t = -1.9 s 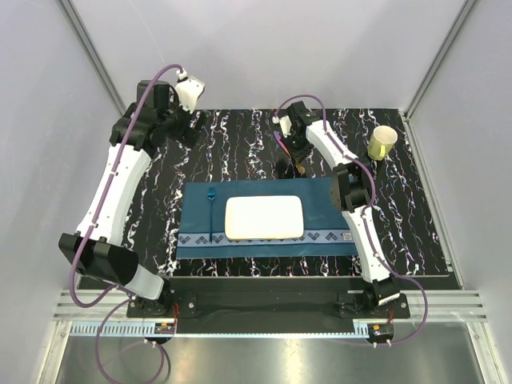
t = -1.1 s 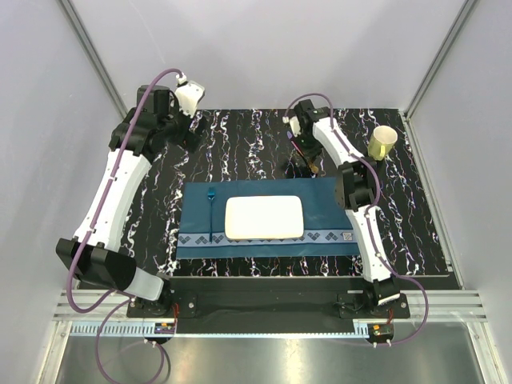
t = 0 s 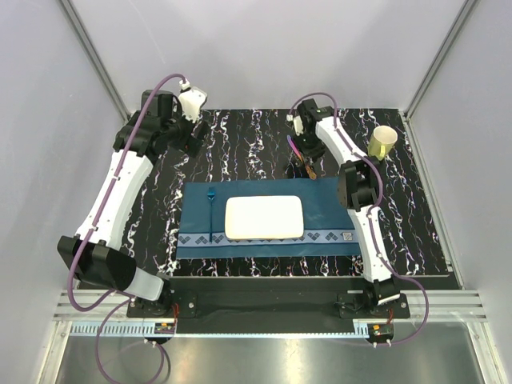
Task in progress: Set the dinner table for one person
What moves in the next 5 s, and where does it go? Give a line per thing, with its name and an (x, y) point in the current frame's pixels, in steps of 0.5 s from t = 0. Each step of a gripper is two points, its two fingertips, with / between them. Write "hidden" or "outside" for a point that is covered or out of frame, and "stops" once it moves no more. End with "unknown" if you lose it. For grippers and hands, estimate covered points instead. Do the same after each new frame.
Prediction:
robot's left gripper: (174, 128)/(200, 144) (174, 128)/(200, 144) (175, 127)/(200, 144) (176, 125)/(202, 142) (179, 125)/(204, 142) (180, 125)/(205, 143) (182, 126)/(207, 143) (184, 126)/(208, 144) (186, 125)/(210, 143) stops
robot's right gripper: (306, 165)/(313, 161) (302, 168)/(310, 164) (307, 166)/(307, 166) (309, 165)/(309, 165) (312, 159)/(312, 159) (301, 161)/(320, 152) (307, 162)/(325, 156) (308, 173)/(325, 165) (311, 172)/(323, 167) (316, 170)/(316, 170) (314, 170)/(314, 170)

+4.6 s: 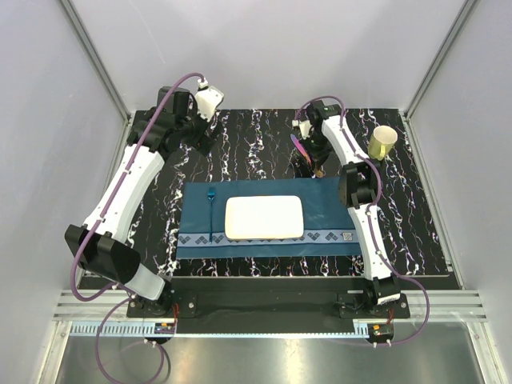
iridescent knife: (306, 156) (303, 157) (300, 158) stops
robot's right gripper: (315, 170)/(315, 170) (313, 171)/(313, 171) (313, 170)/(313, 170) (313, 171)/(318, 166) (310, 167)/(313, 161) (306, 166)/(307, 164) (305, 164)/(305, 164) (305, 162)/(305, 162) stops

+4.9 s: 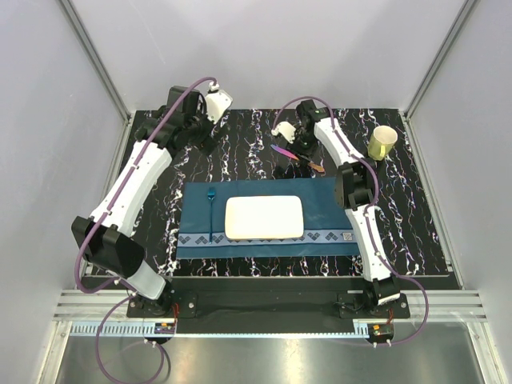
robot's left gripper: (190, 122)/(213, 143) (179, 117)/(201, 141) (177, 118)/(198, 143) (182, 120)/(203, 144) (186, 119)/(207, 143) (192, 118)/(213, 142) (195, 115)/(215, 140) (197, 115)/(217, 140) (199, 115)/(219, 140) (202, 116)/(222, 141) (204, 115)/(223, 141)
robot's right gripper: (304, 164)/(306, 158) (310, 167)/(310, 167) (311, 167)/(311, 167) (315, 165)/(315, 165) (316, 166)/(321, 158) (315, 157)/(320, 149) (310, 167)/(313, 159) (309, 171)/(312, 164) (309, 174)/(312, 167) (313, 171)/(316, 164) (322, 169)/(325, 163)

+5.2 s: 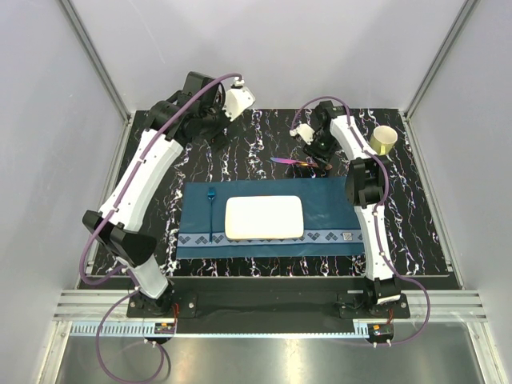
iridescent knife: (301, 163) (301, 162) (302, 160) (302, 159) (298, 159) (297, 158) (297, 158) (295, 160) (292, 164) stops
robot's left gripper: (205, 114)/(224, 140) (206, 114)/(225, 140) (206, 114)/(225, 141) (207, 116)/(226, 142) (209, 121)/(227, 147) (211, 131)/(228, 155) (214, 128)/(231, 152) (214, 122)/(232, 146) (215, 118)/(235, 141) (218, 115)/(238, 137) (221, 115)/(241, 138)
robot's right gripper: (322, 170)/(326, 163) (323, 168)/(323, 168) (323, 172)/(323, 171) (324, 167)/(325, 165) (313, 172)/(318, 166) (309, 165)/(315, 157) (302, 173)/(308, 165) (304, 173)/(306, 172) (304, 171)/(304, 171) (303, 171)/(305, 168) (301, 167)/(303, 164)

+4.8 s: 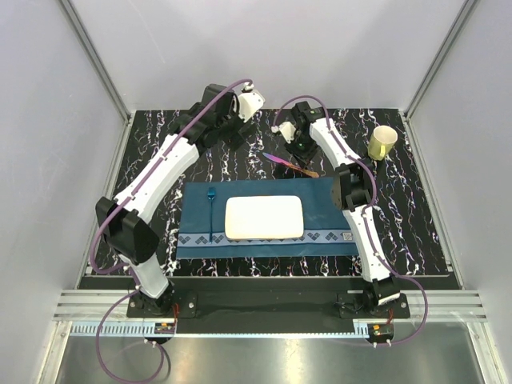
iridescent knife: (290, 165) (290, 165) (290, 165) (290, 165) (290, 165) (290, 165) (290, 165) (291, 164) (293, 162) (297, 160) (307, 158)
robot's left gripper: (220, 115)/(240, 137) (224, 113)/(244, 136) (225, 113)/(245, 135) (222, 111)/(243, 133) (219, 119)/(239, 141) (201, 118)/(222, 142) stops
robot's right gripper: (303, 168)/(305, 165) (301, 165)/(303, 162) (302, 171)/(305, 164) (304, 175)/(306, 168) (303, 174)/(306, 167) (304, 174)/(307, 167) (307, 171)/(310, 165) (309, 168)/(314, 163) (311, 167)/(316, 162) (313, 167)/(320, 163) (326, 168)/(334, 165)

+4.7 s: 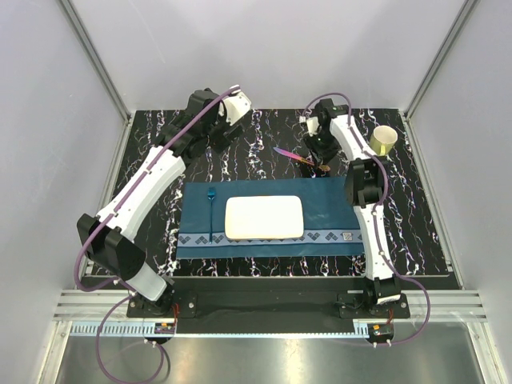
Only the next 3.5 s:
iridescent knife: (301, 159) (311, 157) (320, 153) stops
robot's right gripper: (317, 168)/(324, 164) (328, 167)/(335, 165) (330, 167)/(334, 166) (331, 167)/(334, 166) (330, 166)/(333, 165) (330, 166)/(333, 165) (328, 168)/(335, 164) (327, 168)/(330, 167)

